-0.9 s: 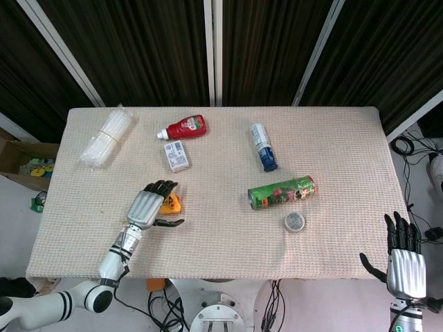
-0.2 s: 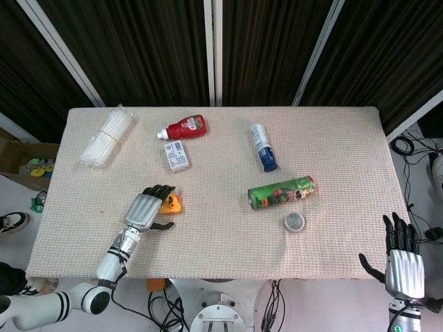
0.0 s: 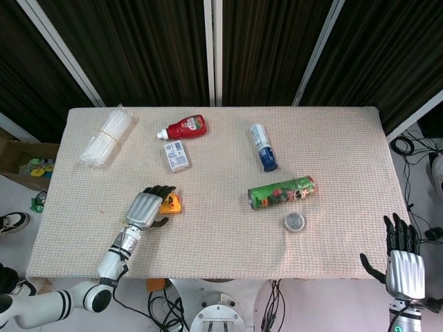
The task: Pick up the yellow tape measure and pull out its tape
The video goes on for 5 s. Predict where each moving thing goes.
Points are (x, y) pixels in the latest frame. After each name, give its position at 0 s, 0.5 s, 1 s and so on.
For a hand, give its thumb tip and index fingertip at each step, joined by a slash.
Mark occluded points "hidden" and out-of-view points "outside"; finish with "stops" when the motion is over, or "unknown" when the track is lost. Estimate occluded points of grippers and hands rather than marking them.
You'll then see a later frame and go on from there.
yellow tape measure: (169, 203) (169, 203) (175, 199) (205, 192) (223, 192) (225, 192) (227, 194) (227, 194) (225, 192) (224, 192) (215, 190)
left robot hand: (168, 219)/(176, 187) (166, 213)/(174, 191) (173, 210)/(178, 186) (204, 206)/(205, 178) (223, 206)/(224, 178) (225, 205)/(226, 177) (228, 207)/(228, 178) (228, 207)/(228, 178) (226, 205)/(226, 178) (224, 205)/(225, 177) (214, 203)/(215, 176)
right robot hand: (361, 254)/(385, 216) (360, 254)/(383, 216) (359, 252)/(381, 214) (317, 231)/(334, 192) (257, 208)/(263, 172) (241, 203)/(246, 167) (237, 203)/(243, 166) (239, 201)/(244, 166) (244, 194)/(241, 176) (249, 191)/(243, 189) (268, 185)/(262, 183)

